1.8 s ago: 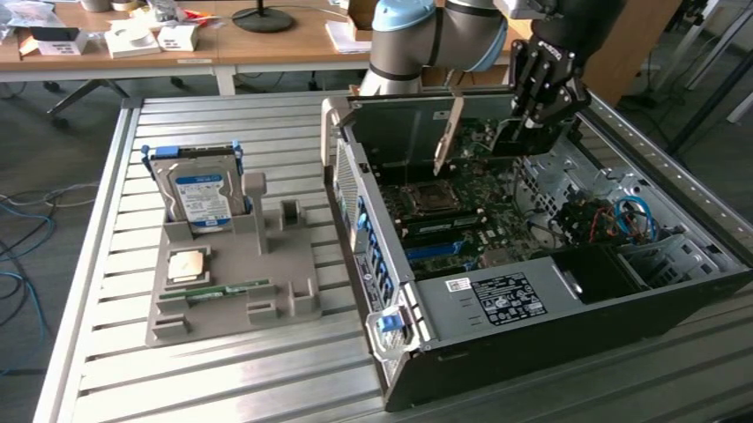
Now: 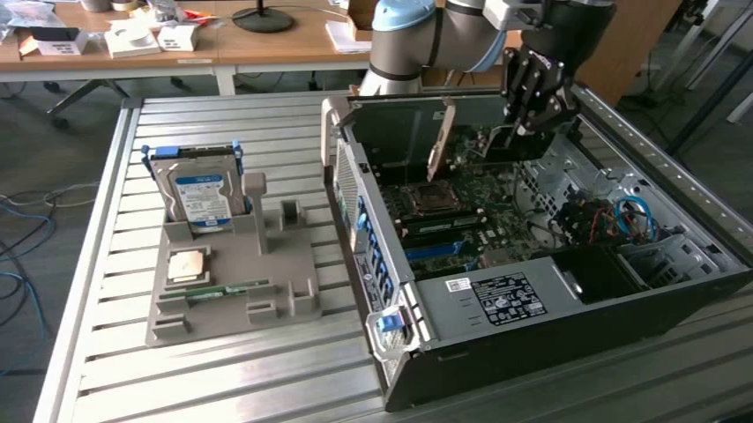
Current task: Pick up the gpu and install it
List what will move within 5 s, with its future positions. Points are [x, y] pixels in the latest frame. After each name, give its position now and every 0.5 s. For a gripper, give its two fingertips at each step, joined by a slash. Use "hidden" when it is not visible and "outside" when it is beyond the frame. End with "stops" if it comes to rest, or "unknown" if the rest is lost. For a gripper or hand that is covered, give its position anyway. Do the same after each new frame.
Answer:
gripper: [502, 138]/[508, 147] [502, 139]/[507, 147] [498, 139]/[504, 148] [498, 139]/[504, 148] [498, 140]/[504, 148] [497, 142]/[502, 151] [495, 146]/[501, 154] stops

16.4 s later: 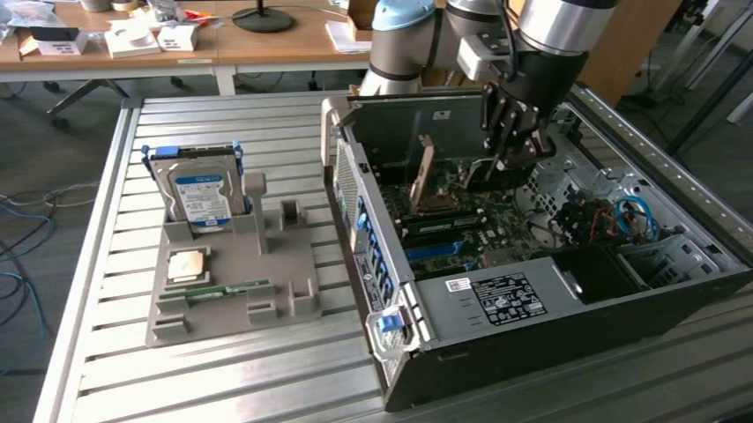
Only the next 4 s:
green graphics card: [471, 175] [470, 176] [470, 177] [470, 178] [469, 179] [469, 182] [469, 184] [469, 187] [468, 190]

